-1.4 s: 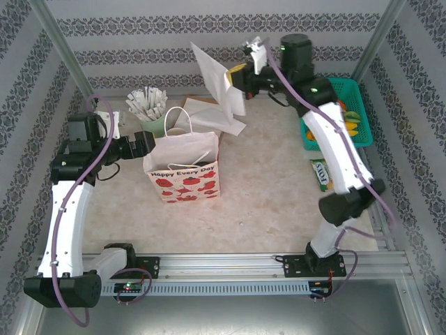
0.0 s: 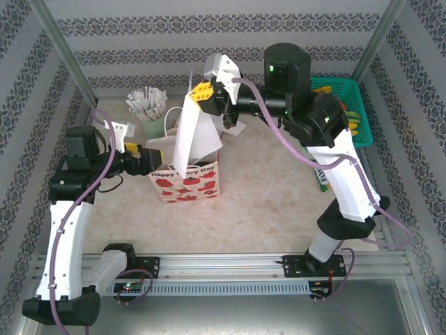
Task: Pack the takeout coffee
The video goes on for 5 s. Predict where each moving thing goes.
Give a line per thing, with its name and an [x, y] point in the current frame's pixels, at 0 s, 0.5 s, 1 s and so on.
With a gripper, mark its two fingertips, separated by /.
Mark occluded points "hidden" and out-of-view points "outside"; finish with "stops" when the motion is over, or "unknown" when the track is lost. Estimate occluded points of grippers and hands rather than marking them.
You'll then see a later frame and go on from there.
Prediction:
white paper napkin: [194, 130] [186, 129] [177, 129] [173, 133] [180, 143] [185, 153] [187, 158] [184, 156] [178, 157] stops
robot's left gripper: [143, 147]/[163, 153] [162, 129]/[176, 153] [175, 113]/[189, 133] [178, 114]/[184, 122] [183, 132]/[184, 133] [192, 149]/[193, 152] [192, 155]/[192, 159] [188, 145]/[191, 165] [124, 133]/[154, 138] [99, 159]/[128, 147] [106, 176]/[132, 161]
robot's right gripper: [192, 97]/[192, 97] [179, 100]/[179, 99] [172, 108]/[173, 107] [172, 108]/[173, 107] [195, 124]/[218, 103] [224, 124]/[248, 109] [205, 156]/[213, 136] [192, 152]/[192, 152] [190, 152]/[190, 151] [190, 168]/[191, 167] [184, 161]/[185, 158]

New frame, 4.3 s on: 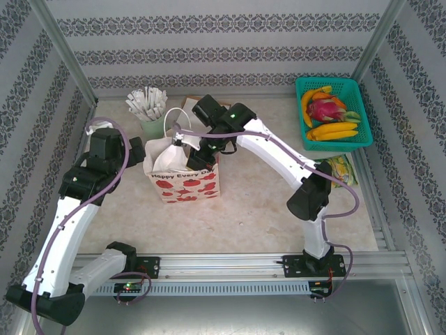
white paper napkin: [174, 161] [177, 161] [178, 161] [179, 162] [181, 163] [205, 157] [215, 155] [220, 155] stops
paper bag with red print: [184, 166] [184, 167] [185, 168] [186, 169] [189, 169] [211, 164] [221, 164] [227, 164] stops
robot's left gripper: [105, 153]/[135, 144] [97, 172]/[124, 157] [120, 185]/[144, 170] [120, 184]/[144, 170] [122, 185]/[146, 171] [142, 170]/[167, 160] [164, 156]/[189, 148] [129, 154]/[156, 144] [96, 179]/[121, 166] [112, 175]/[136, 169] [128, 161]/[151, 160]
robot's right gripper: [189, 168]/[189, 168] [187, 166]/[189, 158] [182, 166]/[183, 163] [203, 144]/[220, 126] [219, 145]/[222, 143] [241, 142]/[242, 141] [257, 147]/[261, 147] [264, 132]/[293, 130] [304, 153]/[329, 161] [289, 158]/[312, 161] [290, 156]/[313, 157]

